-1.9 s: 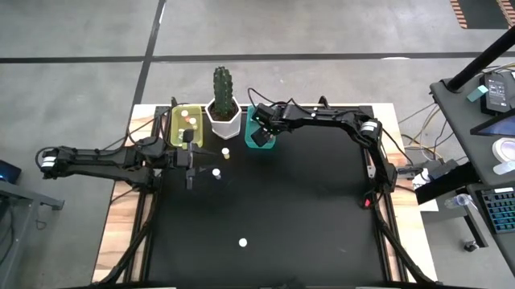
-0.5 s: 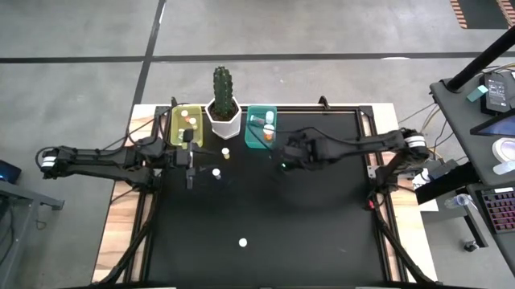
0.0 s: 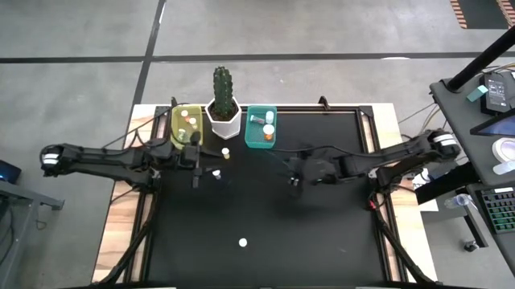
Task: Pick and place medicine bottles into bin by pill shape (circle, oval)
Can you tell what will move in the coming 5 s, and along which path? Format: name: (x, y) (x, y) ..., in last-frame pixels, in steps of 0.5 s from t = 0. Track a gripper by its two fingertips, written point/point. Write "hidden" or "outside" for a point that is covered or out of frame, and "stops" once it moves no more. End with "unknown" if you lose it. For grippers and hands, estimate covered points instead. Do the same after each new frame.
left gripper: (224, 157)/(222, 169) (231, 161)/(229, 171) (232, 161)/(228, 171) (231, 156)/(226, 166) (230, 152)/(223, 160) (230, 149)/(222, 157) (230, 151)/(223, 157) (229, 152)/(224, 157) (228, 152)/(222, 156) (215, 144)/(210, 150) (200, 133)/(194, 138)
right gripper: (285, 160)/(285, 173) (296, 154)/(295, 169) (306, 150)/(303, 165) stops

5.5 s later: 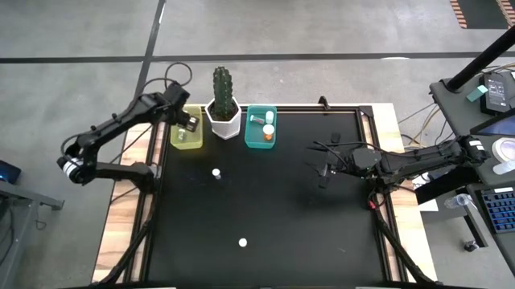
left gripper: (189, 120)/(183, 124) (189, 119)/(183, 122) (190, 122)/(184, 125) (191, 127)/(184, 129) (192, 127)/(183, 130) (194, 128)/(182, 132) (195, 127)/(184, 134) (196, 126)/(188, 136) (213, 137)/(206, 149) (234, 162)/(231, 173) (228, 179)/(225, 192)
right gripper: (306, 147)/(303, 162) (306, 147)/(303, 162) (306, 147)/(303, 162) (306, 147)/(303, 162) (306, 147)/(303, 162) (306, 147)/(303, 162) (306, 147)/(303, 162) (306, 147)/(303, 162) (306, 147)/(303, 162) (306, 146)/(303, 161) (298, 156)/(297, 170)

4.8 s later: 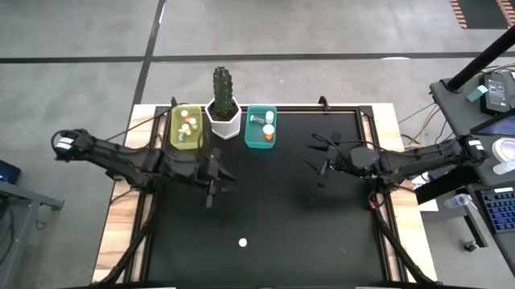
left gripper: (238, 180)/(236, 191) (212, 179)/(208, 193) (205, 173)/(204, 186) (204, 172)/(203, 185) (200, 163)/(201, 176) (198, 156)/(200, 168) (200, 151)/(203, 161) stops
right gripper: (306, 145)/(303, 160) (286, 171)/(288, 185) (271, 185)/(275, 198) (253, 200)/(257, 213) (229, 180)/(233, 192) (218, 170)/(220, 183) (216, 168)/(217, 181) (216, 168)/(218, 181) (216, 171)/(218, 179) (218, 172)/(220, 178) (230, 172)/(232, 178)

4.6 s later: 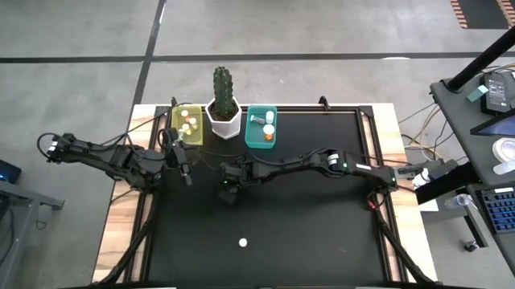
left gripper: (202, 147)/(204, 158) (202, 147)/(204, 158) (207, 150)/(209, 161) (222, 158)/(222, 172) (235, 162)/(234, 179) (243, 165)/(240, 182) (247, 166)/(244, 183) (246, 167)/(243, 183) (246, 169)/(243, 180) (247, 171)/(245, 176) (248, 169)/(246, 175)
right gripper: (219, 172)/(220, 178) (233, 172)/(234, 178) (242, 170)/(242, 176) (244, 162)/(243, 168) (246, 163)/(244, 170) (245, 166)/(243, 172) (245, 167)/(243, 173) (245, 167)/(243, 173) (245, 167)/(243, 173) (245, 166)/(243, 174) (246, 163)/(243, 178)

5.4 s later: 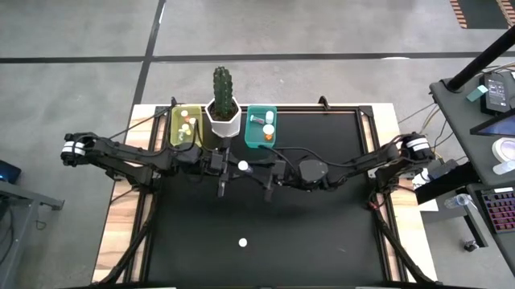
left gripper: (249, 166)/(247, 173) (250, 163)/(249, 169) (250, 162)/(249, 169) (250, 162)/(249, 169) (250, 162)/(249, 169) (250, 162)/(249, 169) (250, 162)/(249, 169) (249, 162)/(249, 169) (245, 158)/(245, 170) (239, 156)/(238, 171) (229, 154)/(228, 167)
right gripper: (248, 161)/(245, 176) (261, 157)/(257, 169) (263, 156)/(262, 170) (256, 156)/(255, 171) (249, 157)/(248, 170) (246, 157)/(245, 170) (246, 158)/(245, 168) (246, 159)/(246, 167) (247, 157)/(246, 165) (248, 152)/(247, 159) (251, 134)/(253, 140)

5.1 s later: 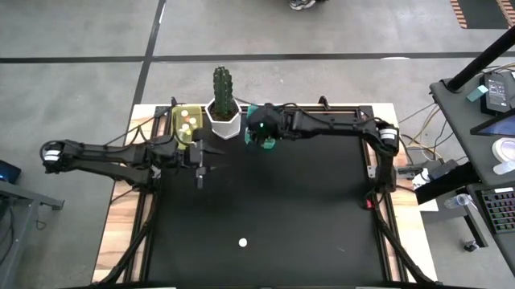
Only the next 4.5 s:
left gripper: (227, 153)/(226, 166) (224, 150)/(224, 161) (223, 149)/(224, 160) (223, 149)/(224, 160) (223, 149)/(224, 160) (226, 151)/(227, 162) (229, 154)/(230, 165) (240, 174)/(239, 184) (236, 193)/(232, 205) (241, 220)/(235, 232)
right gripper: (252, 130)/(254, 136) (255, 117)/(259, 122) (253, 119)/(257, 124) (253, 124)/(257, 129) (250, 124)/(260, 132) (262, 137)/(267, 147) (273, 149)/(274, 162) (282, 153)/(284, 168) (294, 149)/(296, 166) (296, 148)/(297, 164)

